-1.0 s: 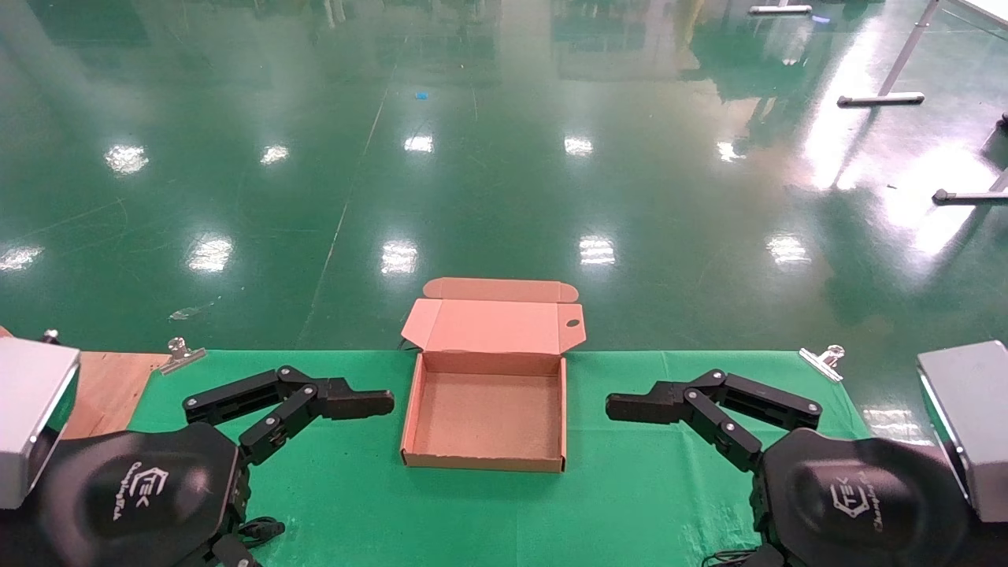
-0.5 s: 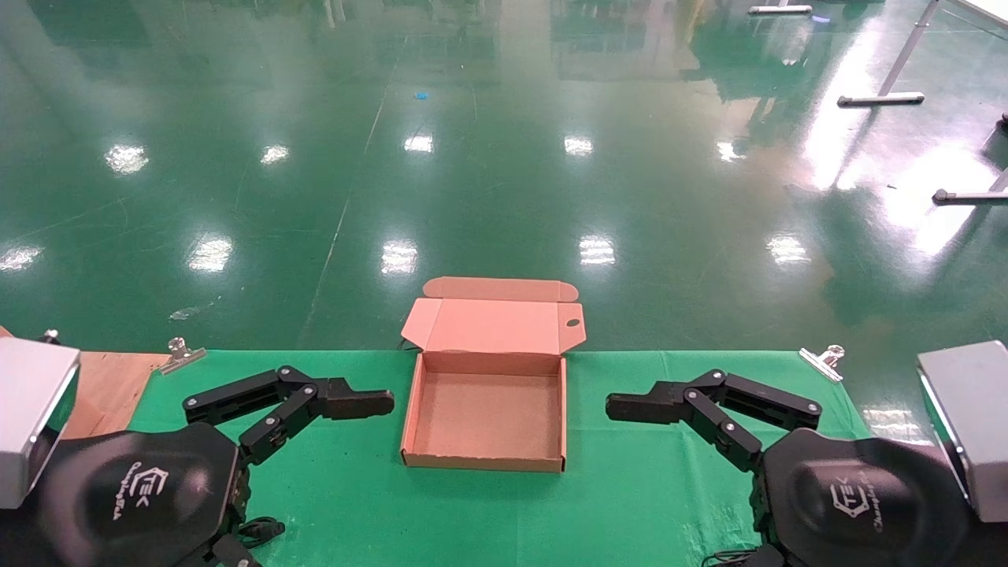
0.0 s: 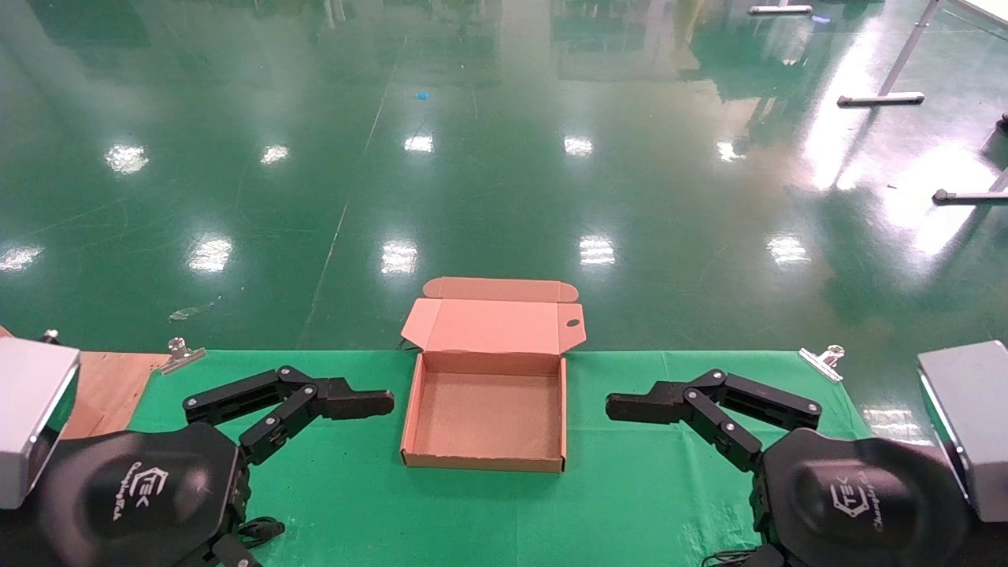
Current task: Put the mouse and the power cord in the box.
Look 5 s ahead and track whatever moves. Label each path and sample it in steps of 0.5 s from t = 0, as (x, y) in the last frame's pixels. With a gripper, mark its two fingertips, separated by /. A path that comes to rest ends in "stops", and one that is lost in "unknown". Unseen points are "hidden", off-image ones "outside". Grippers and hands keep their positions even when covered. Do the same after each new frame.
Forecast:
black bundled power cord: (224, 543) (224, 543) (224, 543) (224, 543) (223, 544) (221, 550) (219, 555) (224, 535) (260, 414) (310, 350) (371, 324)
black wired mouse: hidden hidden hidden (882, 558) (881, 558) (878, 558) (875, 559) (847, 543) (719, 461) (647, 410) (613, 379)
robot's left gripper: (373, 564)/(377, 420) outside/(378, 511) outside/(283, 551) outside/(209, 521) outside/(208, 518) outside/(211, 516) outside/(211, 536) outside/(211, 549) (254, 439)/(254, 433) (368, 290)/(368, 287) (409, 291)/(410, 288)
robot's right gripper: outside/(616, 449) outside/(598, 548) outside/(703, 549) outside/(728, 513) outside/(735, 515) outside/(740, 523) outside/(740, 532) (746, 555)/(739, 541) (717, 455)/(715, 450) (616, 310)/(615, 305) (559, 286)/(558, 281)

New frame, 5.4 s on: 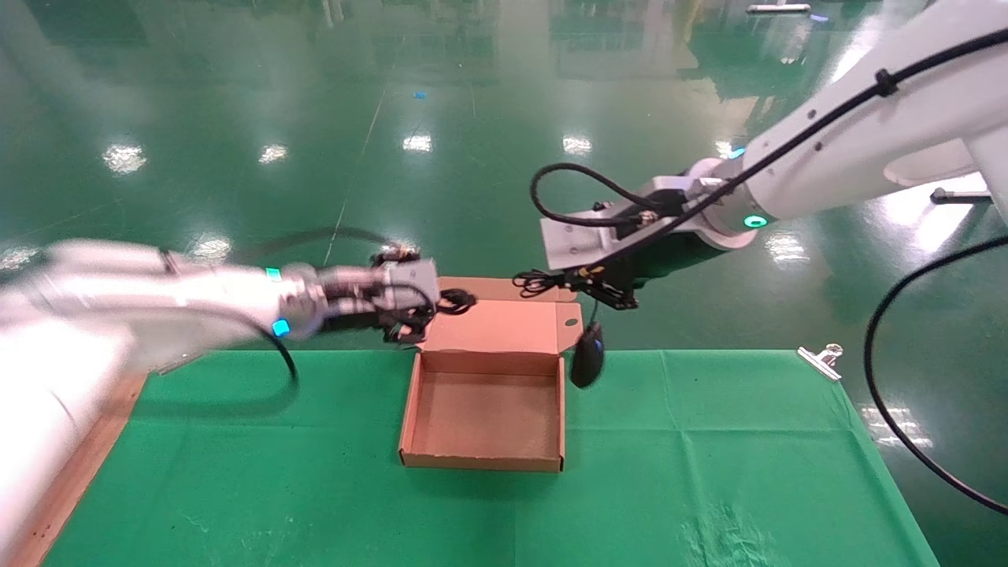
black bundled power cord: (419, 304) (463, 362) (479, 386) (480, 388) (493, 410) stops
black wired mouse: (586, 354) (602, 369) (617, 383) (596, 376) (563, 374) (506, 395) (454, 426) (475, 438) stops
robot's left gripper: (429, 290)/(429, 287) (468, 343)/(467, 340) (484, 371)/(484, 367) (486, 378)/(484, 360) (457, 355)/(448, 315) (351, 350)/(331, 299) (299, 388)/(276, 336) (308, 404)/(287, 354) (309, 403)/(287, 352) (333, 392)/(307, 340) (372, 372)/(340, 316)
robot's right gripper: (571, 298)/(570, 293) (602, 319)/(601, 314) (602, 328)/(601, 323) (587, 325)/(586, 320) (550, 323)/(548, 317) (473, 346)/(472, 341) (460, 381)/(459, 376) (500, 416)/(499, 411) (499, 419)/(497, 406) (494, 471)/(494, 431) (481, 519)/(494, 454)

